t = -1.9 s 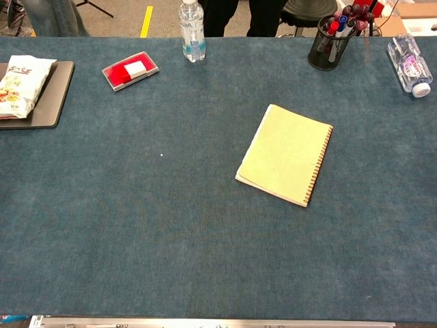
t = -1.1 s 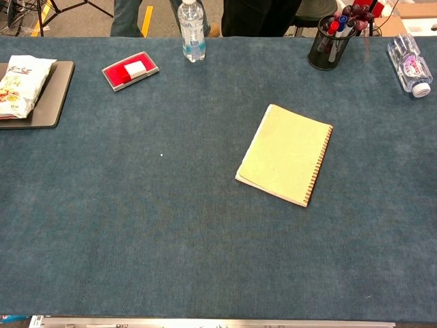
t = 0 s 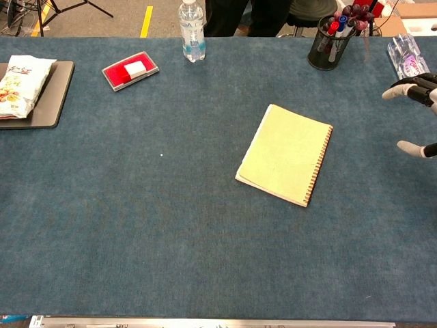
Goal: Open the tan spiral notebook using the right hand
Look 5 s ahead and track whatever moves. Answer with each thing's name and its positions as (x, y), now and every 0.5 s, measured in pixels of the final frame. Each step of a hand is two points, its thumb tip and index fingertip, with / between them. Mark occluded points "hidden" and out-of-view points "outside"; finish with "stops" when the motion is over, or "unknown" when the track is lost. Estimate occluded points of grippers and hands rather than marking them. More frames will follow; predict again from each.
tan spiral notebook: (286, 154) (286, 154) (286, 154) (286, 154) (286, 154) (286, 154) (286, 154) (286, 154) (285, 155) (282, 159) (275, 166)
white and black robot hand: (399, 144)/(384, 96) (379, 121)/(359, 85) (382, 106)/(353, 84) (384, 111)/(351, 94) (380, 116)/(346, 102) (361, 121)/(330, 109) (353, 123)/(324, 111) (350, 127)/(322, 116) (350, 128)/(322, 118) (348, 135)/(319, 126) (347, 144)/(317, 135)

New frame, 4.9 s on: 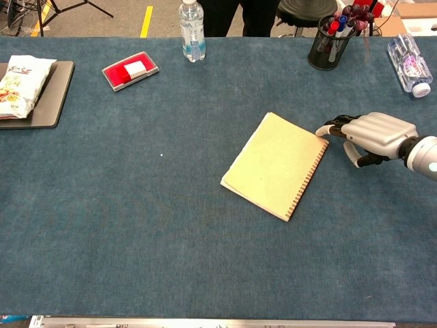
tan spiral notebook: (277, 165) (269, 174) (267, 176) (264, 179) (256, 183) (249, 188) stops
white and black robot hand: (347, 143)/(317, 134) (350, 153)/(317, 145) (354, 158)/(320, 151) (353, 167)/(320, 161) (348, 180)/(314, 176) (344, 192)/(310, 190) (344, 191)/(307, 190) (341, 179)/(302, 175) (323, 165)/(287, 156) (305, 153)/(271, 146) (298, 151)/(265, 146)

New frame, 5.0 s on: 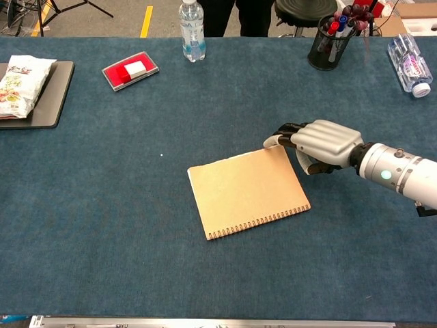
tan spiral notebook: (247, 191) (246, 195) (246, 206) (246, 209) stops
white and black robot hand: (298, 150)/(265, 146) (296, 156)/(263, 151) (308, 165)/(272, 162) (312, 167)/(275, 165) (311, 171)/(276, 163) (313, 178)/(277, 160) (316, 189)/(273, 161) (311, 197)/(264, 167) (301, 200)/(256, 171) (295, 198)/(258, 174) (291, 195)/(264, 178)

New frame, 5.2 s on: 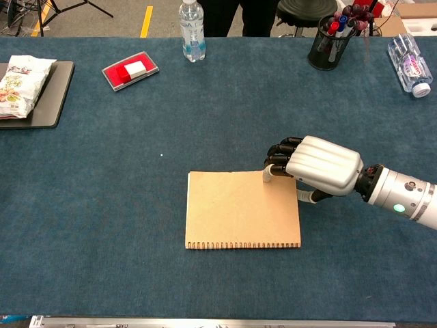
tan spiral notebook: (242, 210) (257, 209) (275, 208) (293, 212) (311, 215) (326, 206) (343, 190) (361, 175) (375, 170) (368, 173) (366, 174)
white and black robot hand: (290, 193)/(266, 180) (303, 190)/(285, 181) (323, 191)/(307, 183) (343, 195)/(328, 187) (363, 199)/(347, 191) (377, 191)/(359, 180) (393, 184)/(375, 168) (409, 172)/(392, 154) (420, 171)/(403, 152) (416, 177)/(383, 145) (414, 183)/(367, 142)

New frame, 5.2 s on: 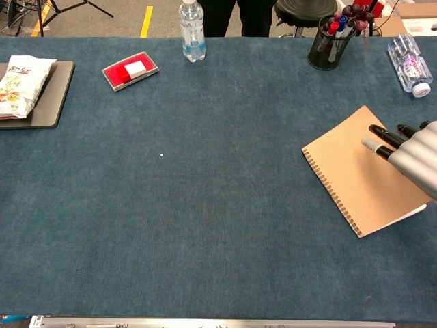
white and black robot hand: (414, 186)/(363, 141) (417, 183)/(360, 131) (417, 183)/(350, 120) (416, 181)/(347, 120) (407, 177)/(339, 111) (407, 172)/(339, 108) (409, 166)/(343, 119) (431, 167)/(367, 126) (436, 180)/(381, 138) (436, 188)/(389, 145) (436, 193)/(381, 154)

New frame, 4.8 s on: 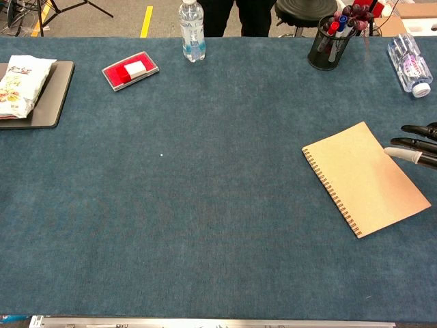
tan spiral notebook: (365, 178) (365, 178) (365, 178) (358, 179) (350, 178) stops
white and black robot hand: (436, 191)/(385, 150) (434, 196)/(376, 159) (423, 206)/(365, 170) (413, 213)/(355, 175) (398, 221)/(342, 182) (412, 213)/(356, 174) (420, 204)/(365, 163) (418, 200)/(365, 160) (412, 197)/(363, 161) (411, 195)/(363, 161) (409, 199)/(361, 165)

